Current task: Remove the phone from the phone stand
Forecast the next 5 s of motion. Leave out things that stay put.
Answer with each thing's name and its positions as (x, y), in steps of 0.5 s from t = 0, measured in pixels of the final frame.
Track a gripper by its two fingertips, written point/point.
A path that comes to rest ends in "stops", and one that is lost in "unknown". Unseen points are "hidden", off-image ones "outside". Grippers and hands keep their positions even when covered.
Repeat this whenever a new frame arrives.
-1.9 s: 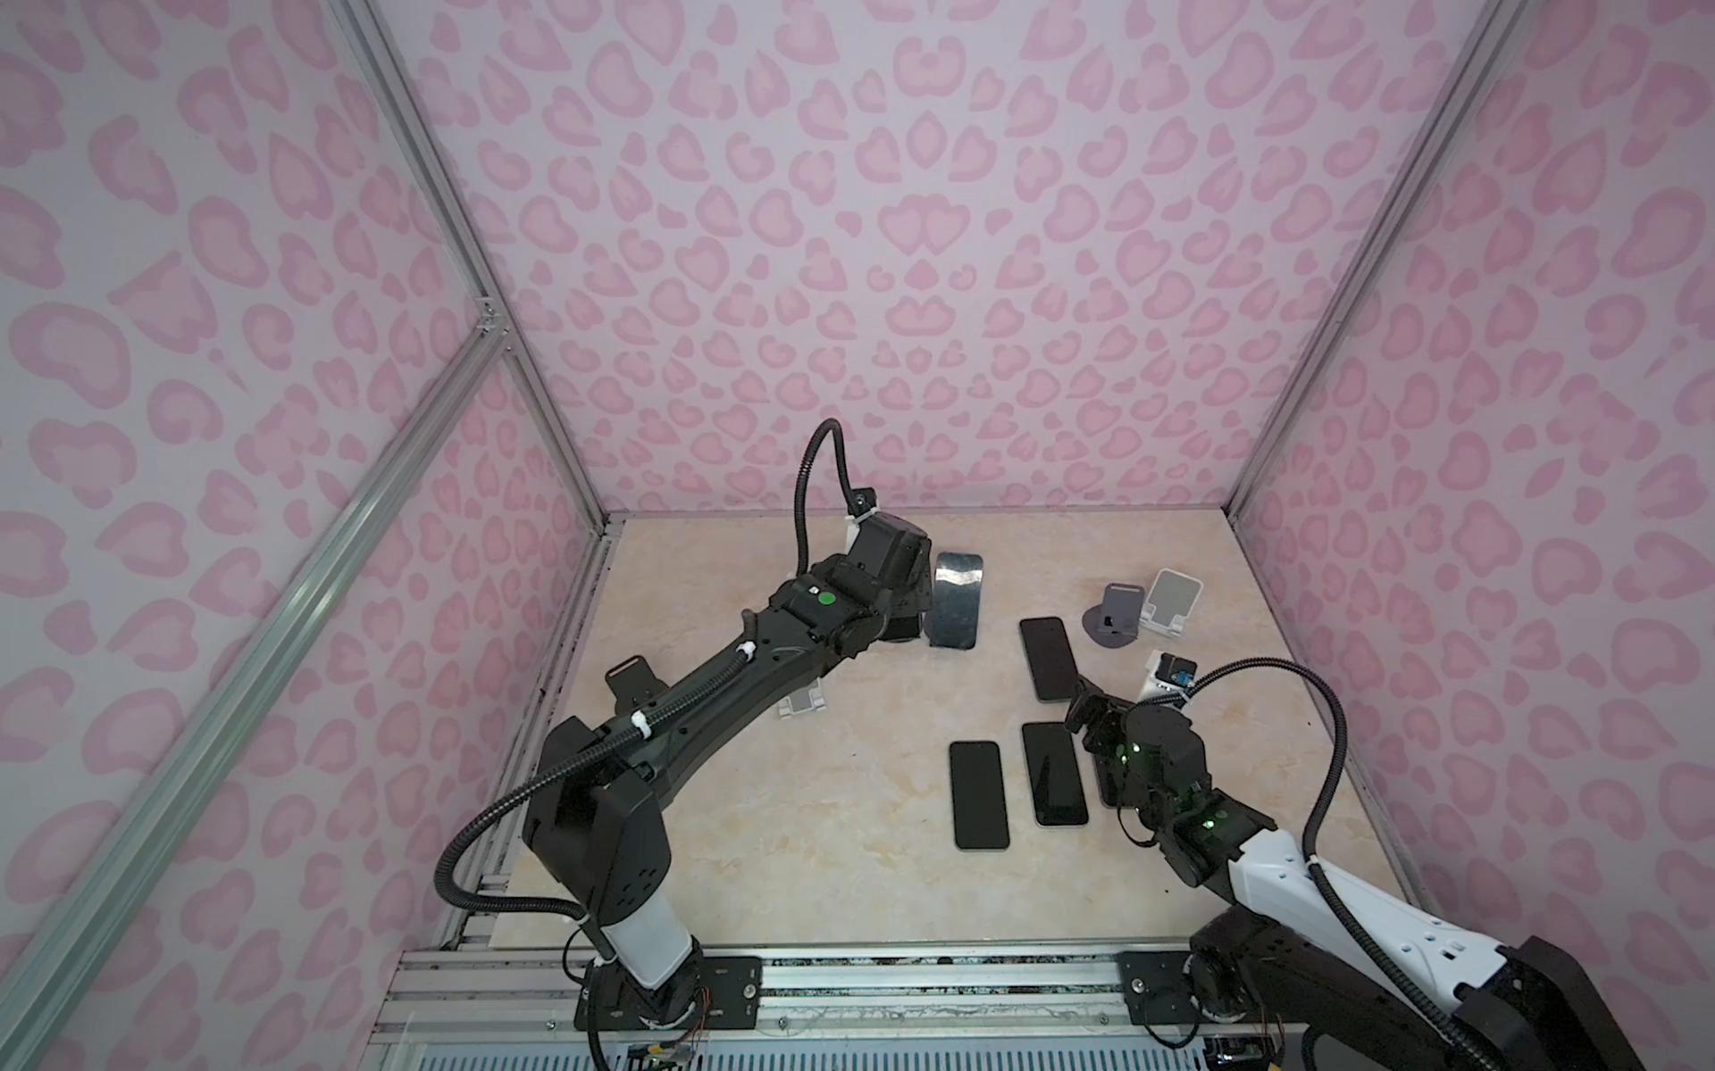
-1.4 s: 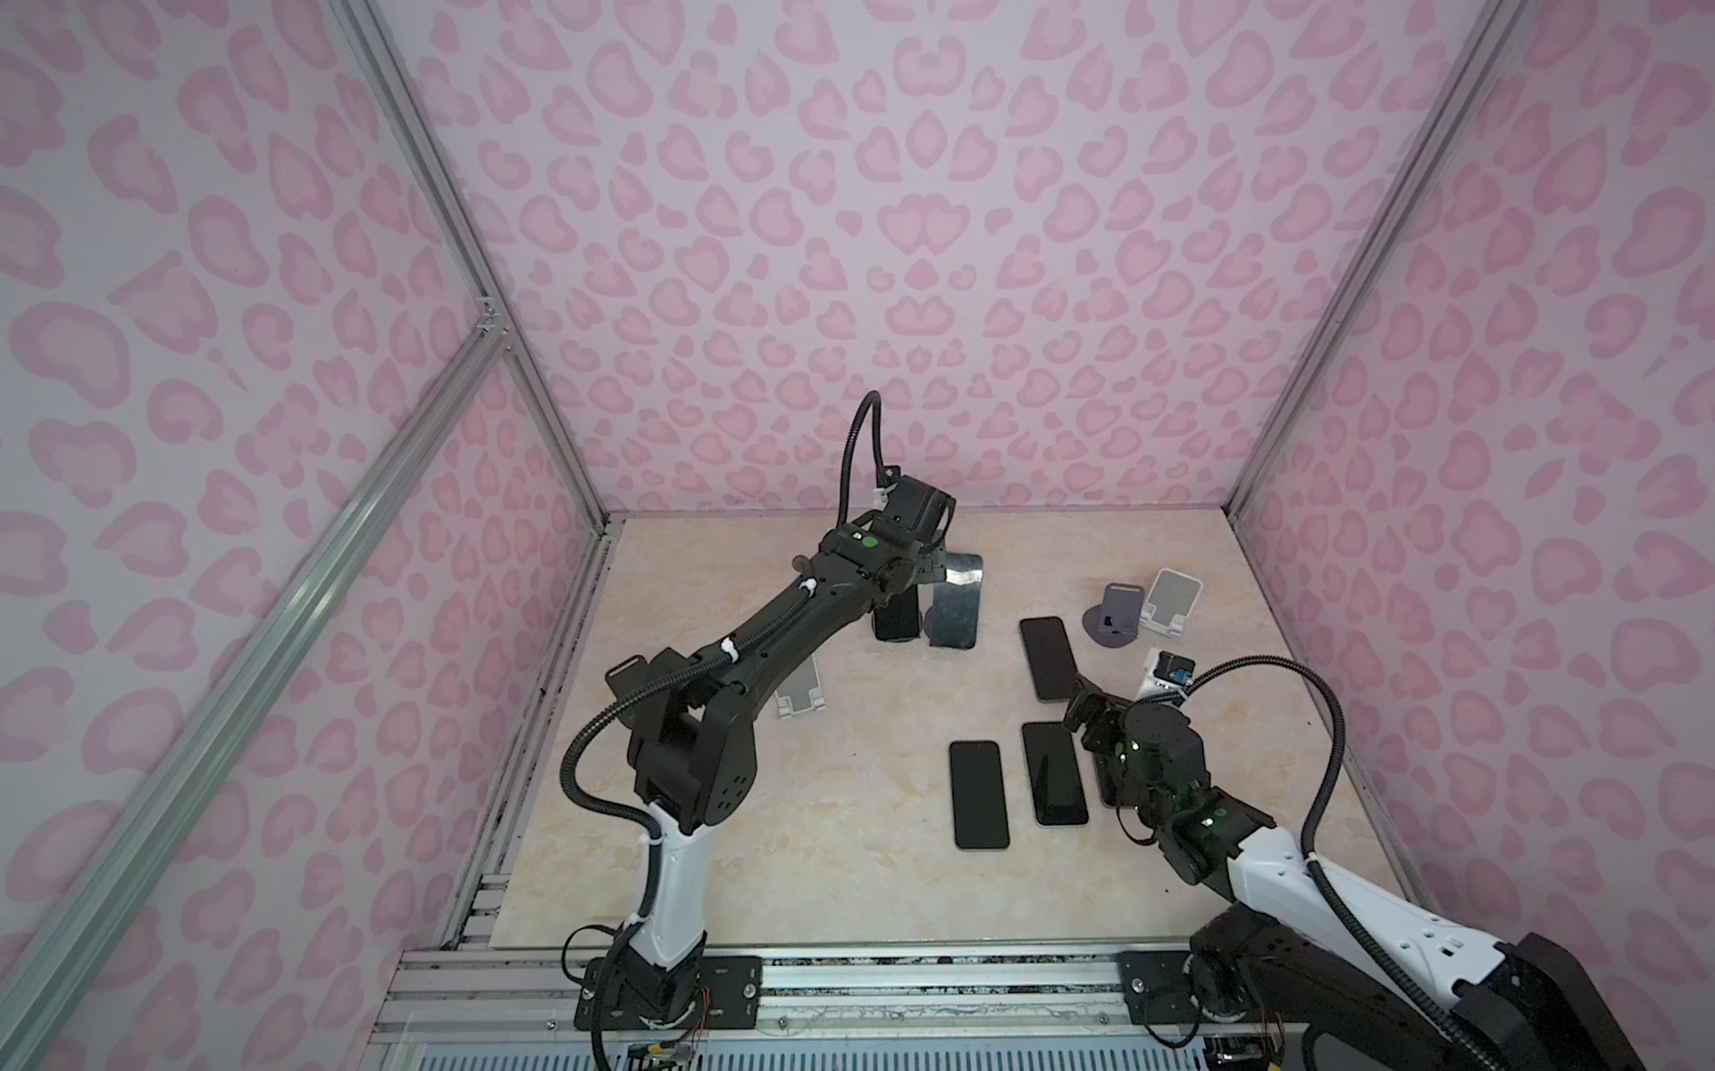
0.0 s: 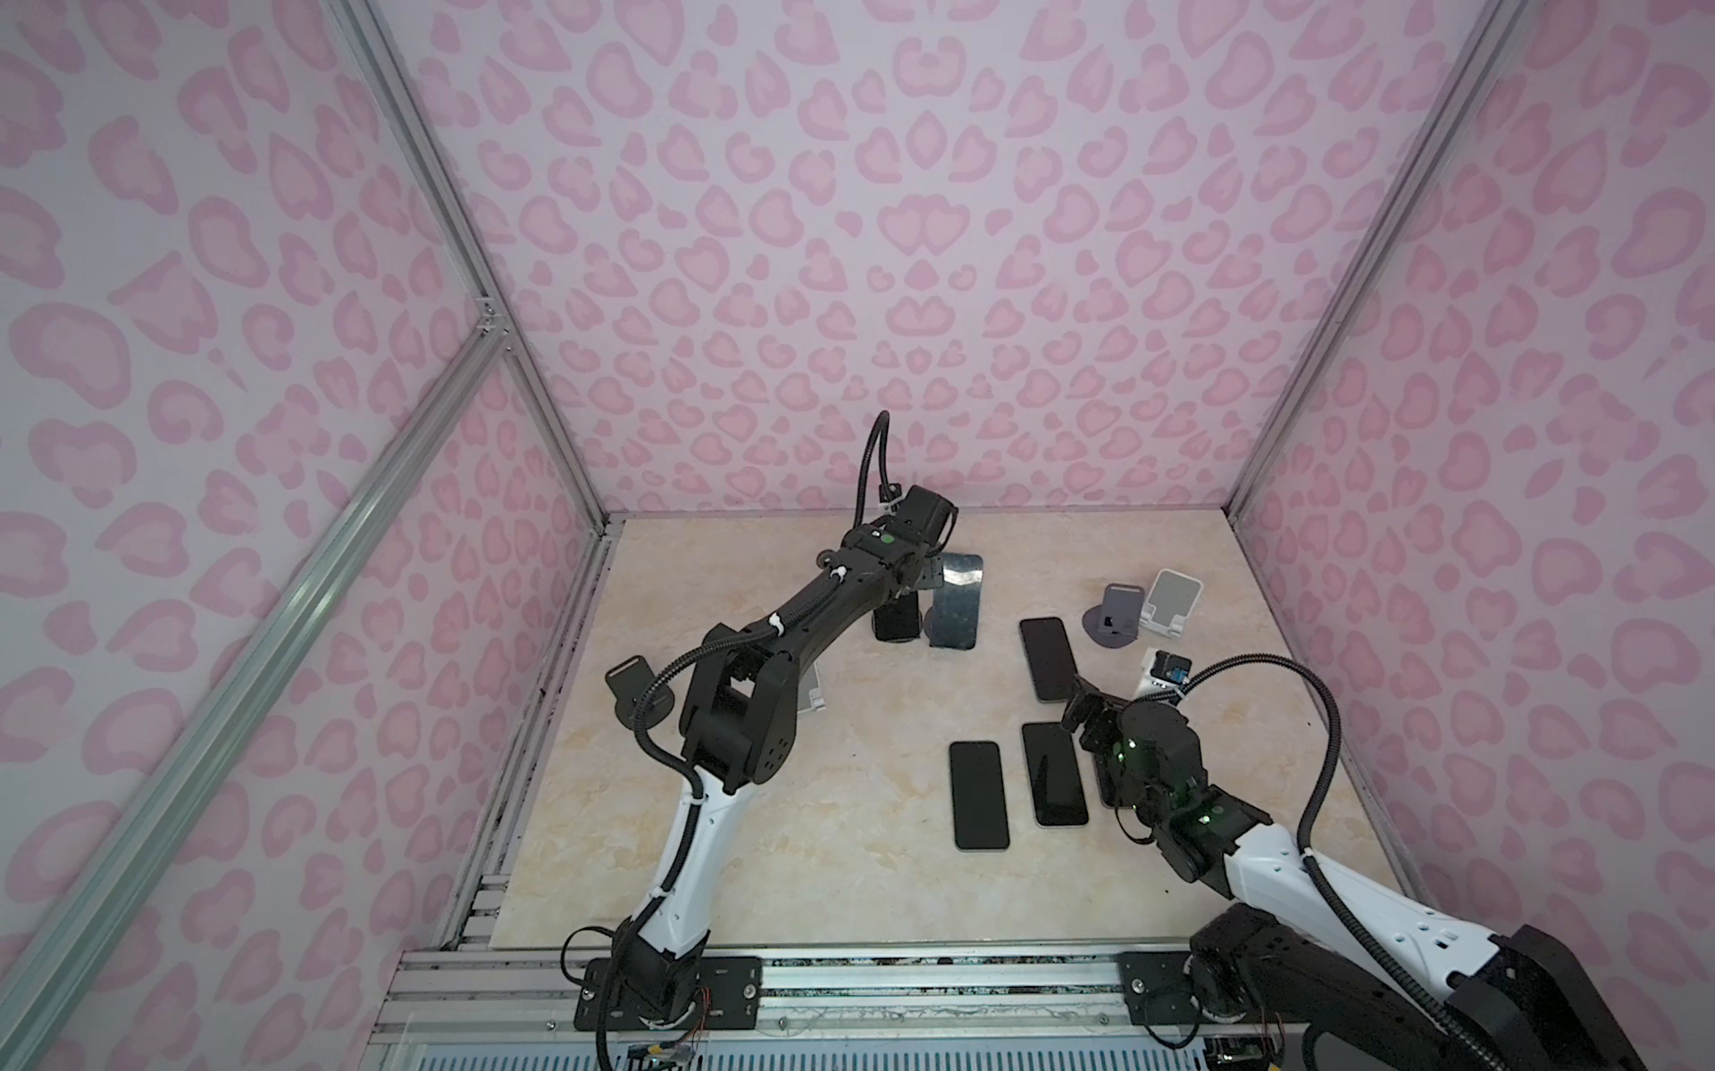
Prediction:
black phone: (898, 594) (898, 594) (898, 594) (894, 601) (891, 609) (890, 613) (892, 617) (890, 617) (885, 601) (877, 596) (865, 642)
robot's left gripper: (864, 568)/(923, 564) (868, 558)/(923, 553) (872, 558)/(919, 554) (868, 562)/(915, 561) (868, 572)/(915, 573) (870, 573)/(918, 575) (873, 576)/(920, 579) (872, 577)/(920, 582) (869, 567)/(918, 573) (846, 514)/(903, 515) (840, 590)/(895, 593)

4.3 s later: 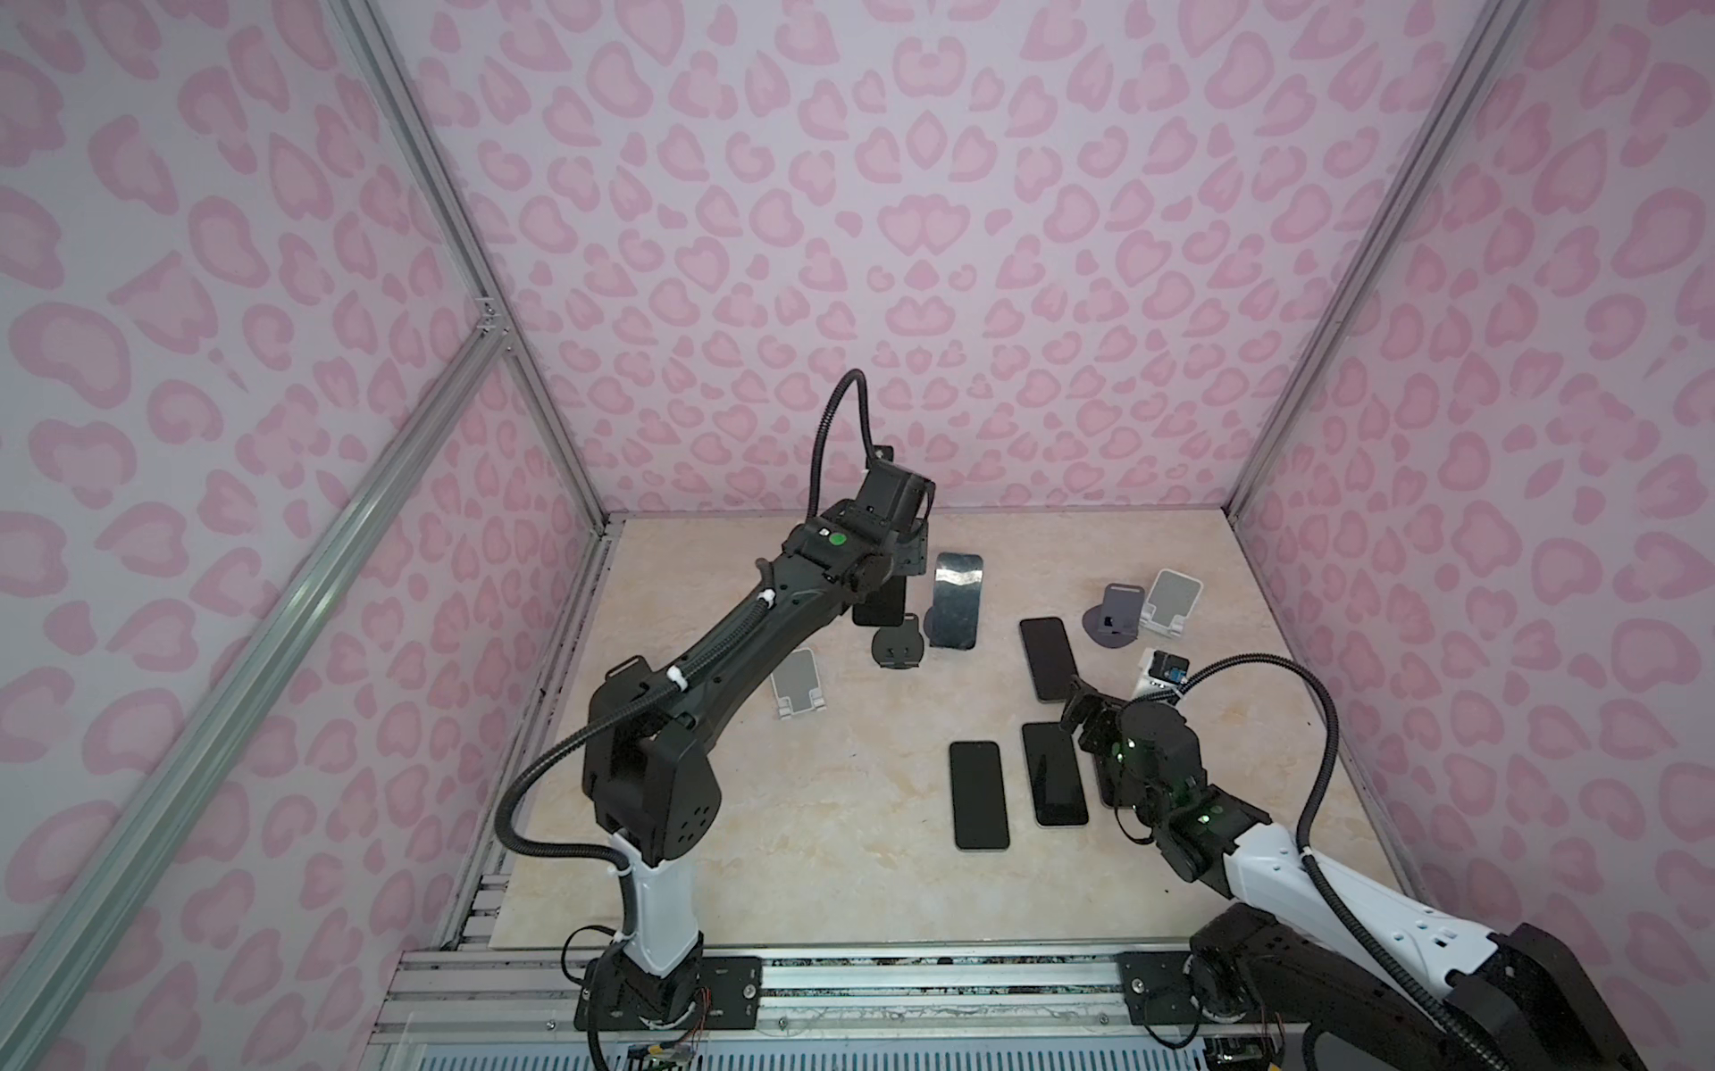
black phone: (882, 578) (870, 624) (866, 681) (883, 748) (906, 791) stops
robot's left gripper: (858, 533)/(912, 536) (847, 563)/(901, 567) (844, 630)/(899, 634) (860, 705)/(915, 707) (883, 744)/(937, 745) (889, 758)/(942, 761) (887, 759)/(939, 762) (887, 761)/(938, 763) (884, 762)/(935, 764) (880, 759)/(936, 761) (883, 707)/(954, 711)

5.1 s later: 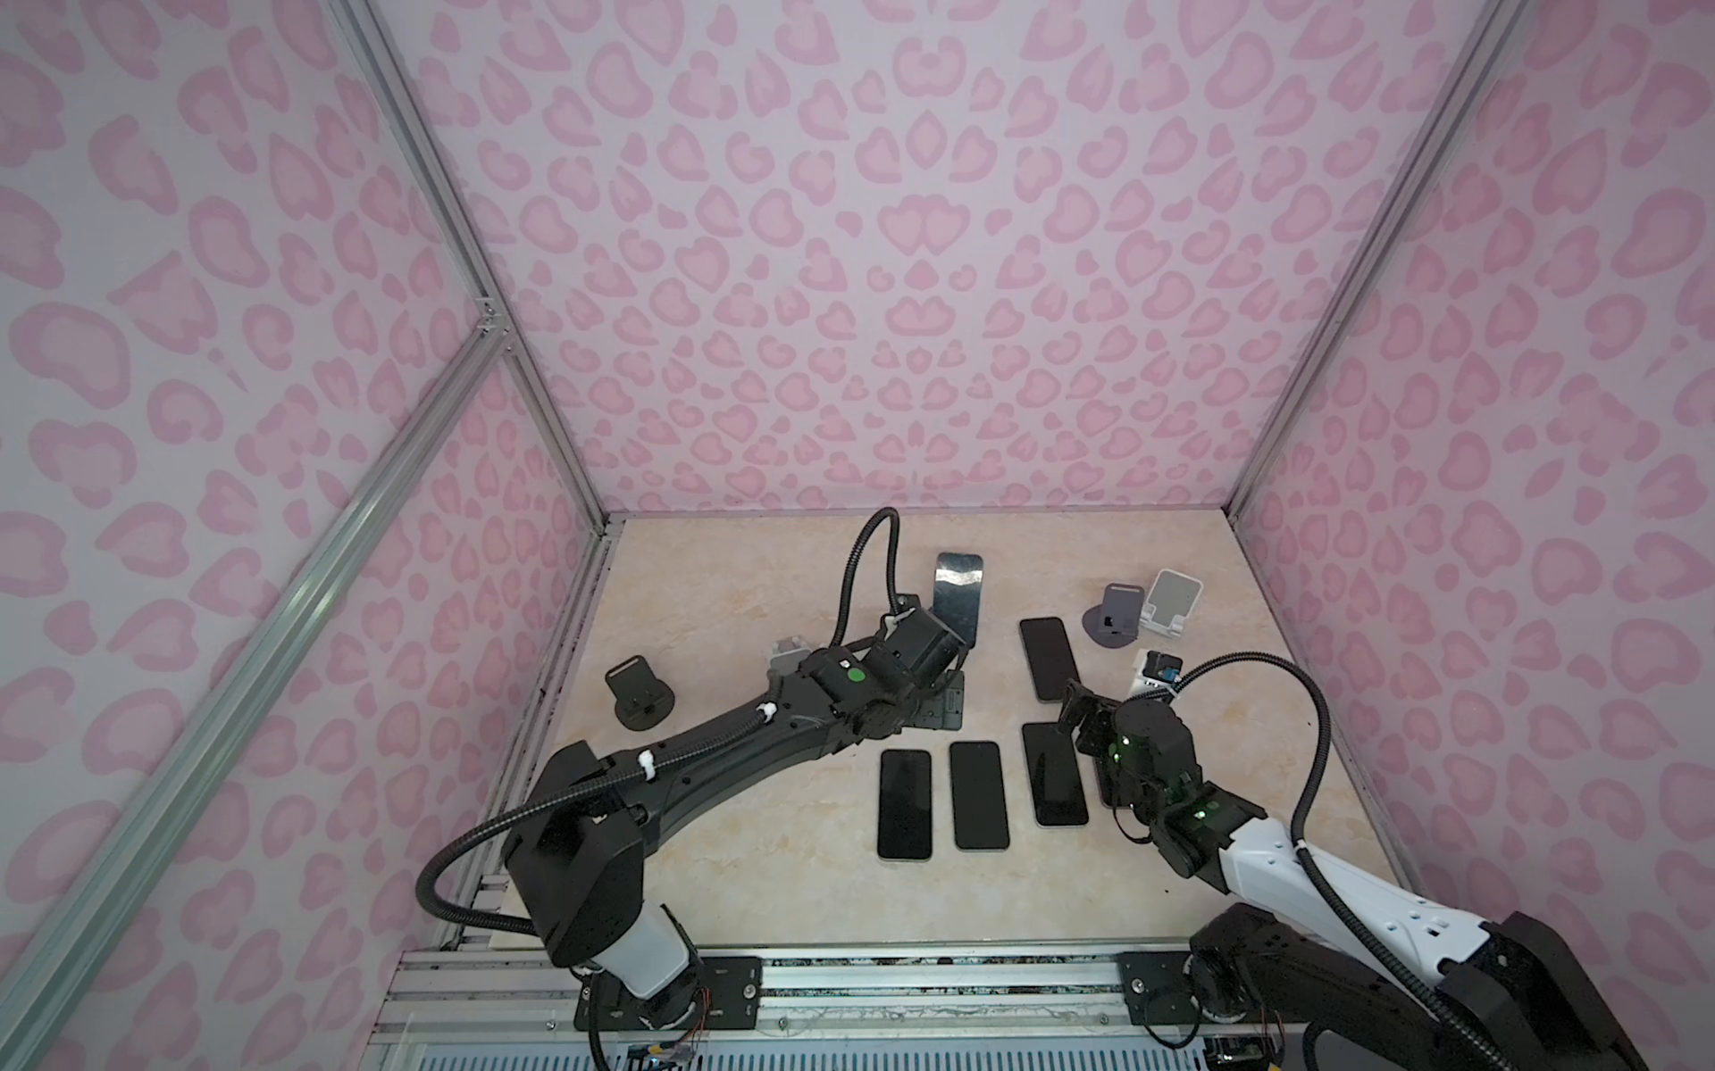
robot's left gripper: (881, 689)/(952, 695) (764, 612)/(850, 615) (714, 590)/(795, 582) (728, 593)/(808, 588) (737, 599)/(815, 593) (776, 607)/(850, 606) (787, 611)/(860, 612) stops
robot's right gripper: (1068, 684)/(1131, 702) (1066, 685)/(1130, 703) (1005, 657)/(1068, 663) (977, 657)/(1038, 659) (961, 662)/(1024, 661) (960, 664)/(1023, 662) (954, 662)/(1017, 660) (947, 644)/(1009, 643) (950, 662)/(1010, 658) stops

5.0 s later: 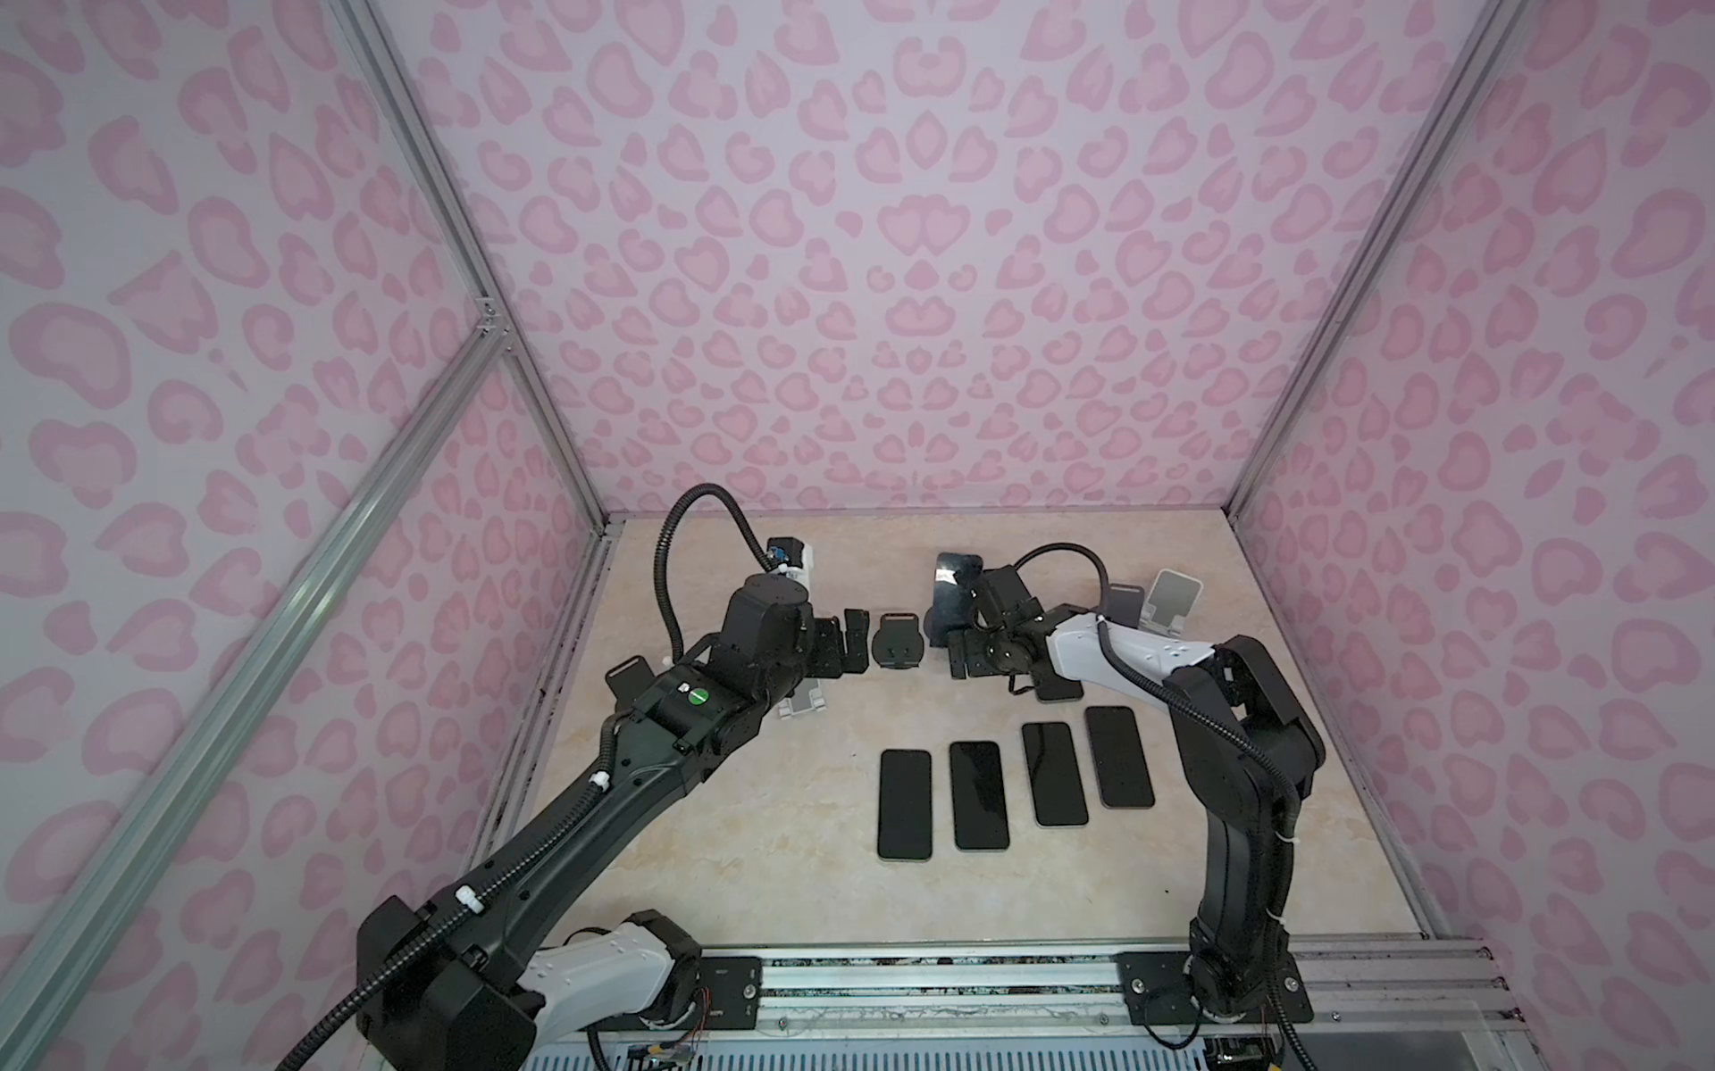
robot's right gripper: (954, 658)/(1012, 652) (959, 656)/(1017, 651) (960, 654)/(1017, 648) (951, 653)/(1007, 646) (955, 654)/(1011, 647) (961, 655)/(1017, 647) (965, 654)/(1022, 645) (952, 649)/(1008, 640) (962, 653)/(1018, 645) (971, 649)/(1028, 641) (958, 586)/(1020, 580)

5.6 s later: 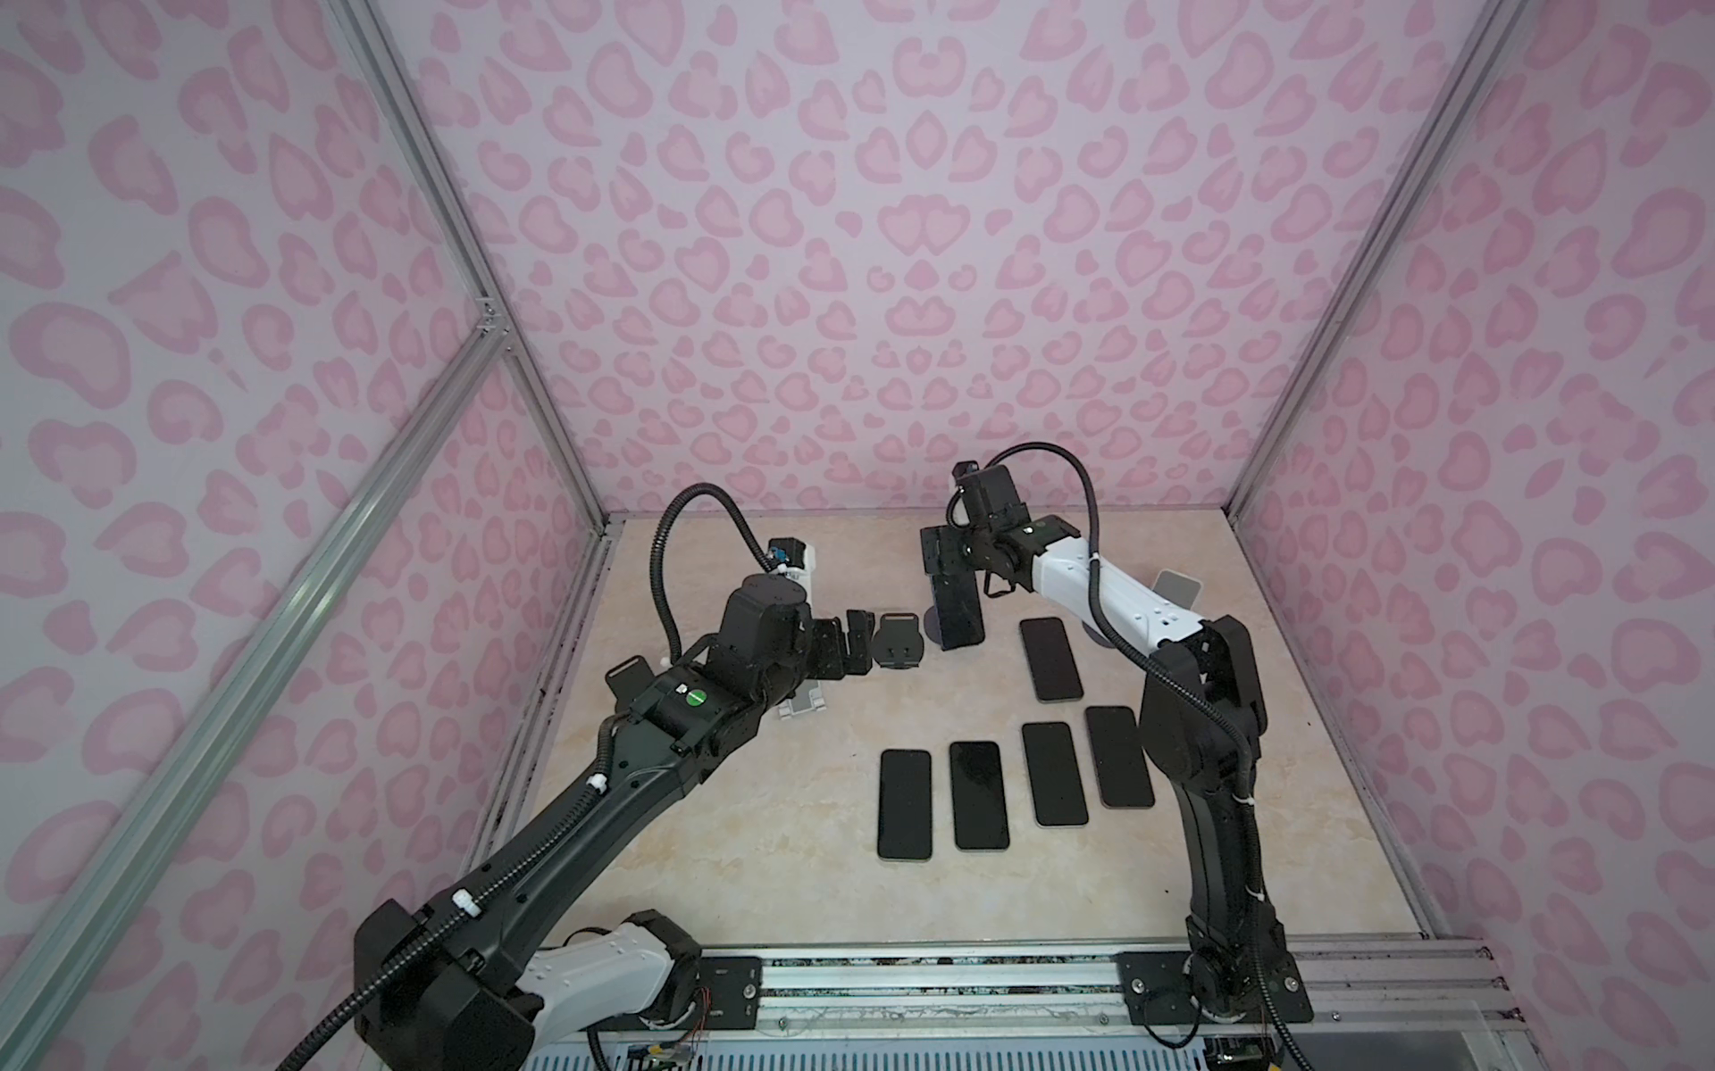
glossy dark phone: (957, 600) (957, 600) (957, 600) (957, 599) (962, 595) (970, 586) (951, 627) (898, 704) (850, 773) (833, 821) (833, 827)
robot's left gripper: (800, 617)/(873, 619) (800, 615)/(873, 616) (800, 614)/(873, 615) (800, 614)/(872, 614) (800, 614)/(872, 614) (793, 612)/(866, 611) (720, 617)/(798, 602) (639, 729)/(708, 704) (643, 756)/(707, 730) (643, 765)/(704, 738) (659, 768)/(718, 741)
robot's right gripper: (923, 548)/(982, 539) (923, 561)/(980, 551) (923, 564)/(975, 556) (928, 568)/(970, 563) (930, 562)/(972, 555) (938, 551)/(985, 544) (919, 585)/(970, 576) (864, 659)/(919, 648) (813, 725)/(868, 721) (806, 773)/(859, 773) (810, 778)/(861, 779)

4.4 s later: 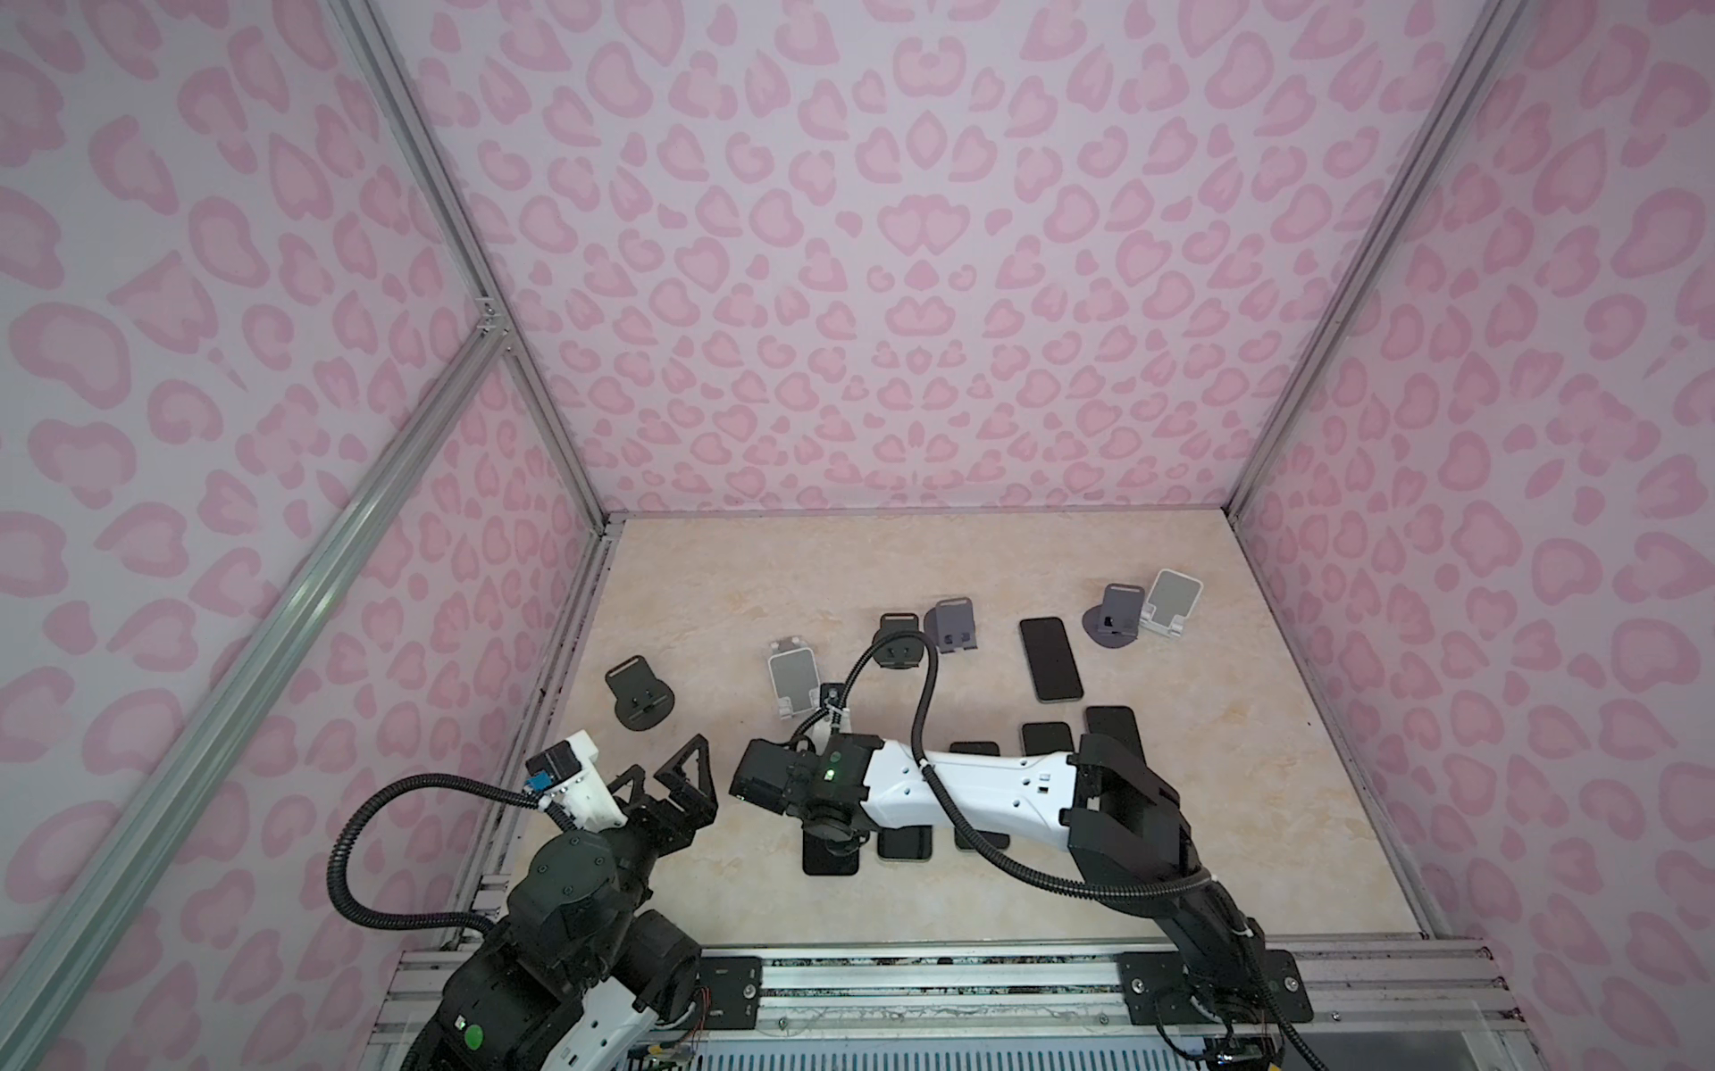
robot's left gripper: (643, 765)/(704, 738) (657, 769)/(716, 742) (676, 764)/(734, 738) (691, 763)/(748, 738) (683, 734)/(747, 714) (644, 703)/(724, 690) (675, 718)/(751, 714) (672, 657)/(740, 658) stops
robot's right gripper: (804, 771)/(857, 770) (811, 776)/(862, 778) (811, 780)/(860, 780) (808, 776)/(865, 775) (790, 754)/(859, 747) (870, 690)/(949, 654) (958, 676)/(1029, 643) (1007, 650)/(1081, 627) (1041, 637)/(1118, 625) (1076, 626)/(1155, 624) (1108, 637)/(1185, 628)

